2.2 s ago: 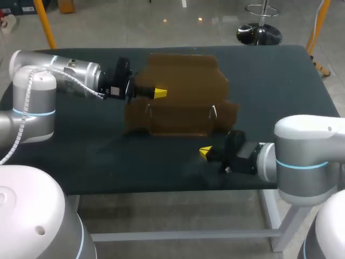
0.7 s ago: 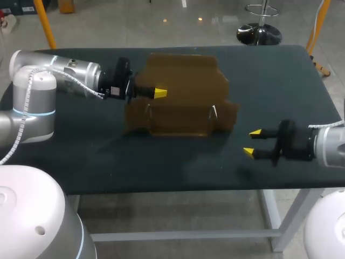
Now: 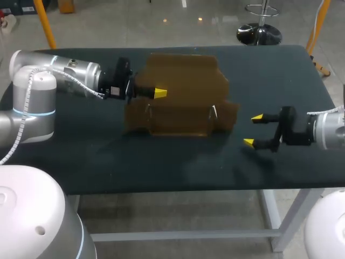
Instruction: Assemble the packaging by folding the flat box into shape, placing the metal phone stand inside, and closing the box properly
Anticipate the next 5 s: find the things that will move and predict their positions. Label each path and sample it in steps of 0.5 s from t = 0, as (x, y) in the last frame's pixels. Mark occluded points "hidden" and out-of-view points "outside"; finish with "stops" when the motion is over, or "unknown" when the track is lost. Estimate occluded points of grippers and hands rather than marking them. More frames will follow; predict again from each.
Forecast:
robot's right gripper: (253, 130) (242, 121) (236, 119) (231, 119) (230, 119) (228, 121) (223, 124) (221, 128) (220, 128) (218, 126) (217, 130)

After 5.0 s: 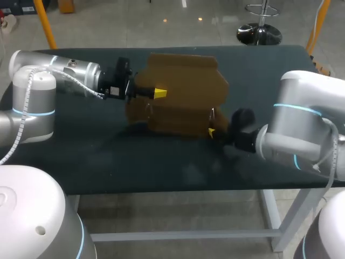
robot's right gripper: (217, 130) (220, 131) (225, 132) (225, 133) (228, 135) (229, 134) (228, 134) (230, 132) (223, 134) (217, 134) (209, 133)

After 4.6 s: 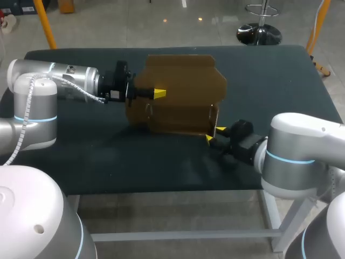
robot's right gripper: (215, 134) (208, 133) (207, 135) (218, 140) (231, 135) (227, 127) (218, 121) (213, 119) (211, 119) stops

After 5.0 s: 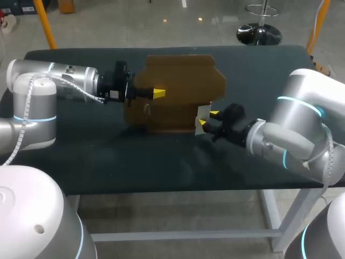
brown cardboard box: (176, 94) (175, 94) (175, 94) (175, 94) (175, 94) (175, 94) (175, 94) (176, 95) (180, 102) (184, 109) (188, 110)
robot's left gripper: (160, 92) (160, 92) (160, 92) (160, 92) (161, 92) (160, 92) (160, 92) (161, 91) (160, 93) (151, 97) (140, 99)
robot's right gripper: (209, 119) (208, 117) (208, 118) (208, 118) (208, 118) (209, 117) (209, 115) (205, 117) (215, 116) (217, 112) (219, 110)

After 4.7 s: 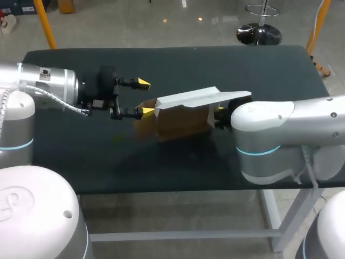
brown cardboard box: (186, 111) (189, 109) (193, 107) (195, 104) (196, 94) (190, 93) (184, 93) (184, 98) (183, 105) (182, 109) (183, 108)
robot's left gripper: (146, 98) (137, 100) (131, 99) (130, 97) (124, 102) (122, 105) (123, 103) (123, 103) (123, 105) (124, 111) (125, 109)
robot's right gripper: (218, 111) (218, 109) (219, 109) (218, 109) (222, 107) (222, 112) (221, 112) (222, 119) (222, 124) (221, 129) (223, 128)

